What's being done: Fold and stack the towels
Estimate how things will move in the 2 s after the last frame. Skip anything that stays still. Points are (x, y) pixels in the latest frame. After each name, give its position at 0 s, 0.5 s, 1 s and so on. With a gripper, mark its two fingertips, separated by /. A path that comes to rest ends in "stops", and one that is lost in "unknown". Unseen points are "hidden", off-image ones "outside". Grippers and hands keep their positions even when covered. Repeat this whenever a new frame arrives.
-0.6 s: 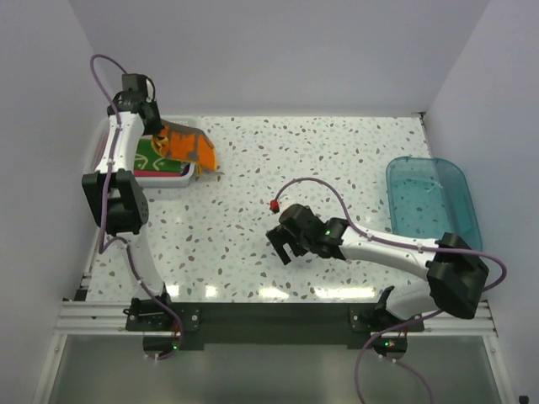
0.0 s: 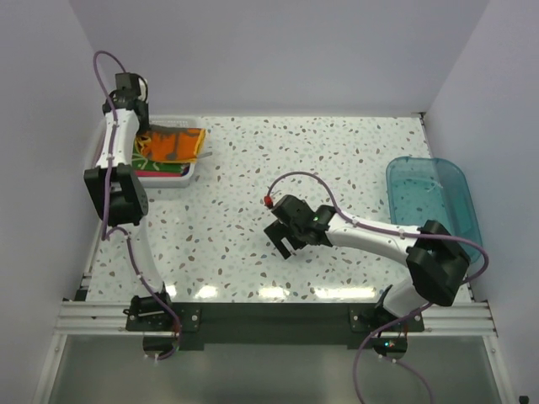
orange and gray towel: (171, 145) (153, 154) stops
robot's left gripper: (139, 133)/(139, 133) (119, 142)/(133, 144) (106, 145)/(135, 143) (132, 152)/(163, 144) (114, 210)/(147, 197)
robot's right gripper: (284, 249)/(306, 231) (287, 248)/(308, 230) (298, 236)/(323, 221) (349, 192)/(382, 194) (384, 207)/(418, 213)

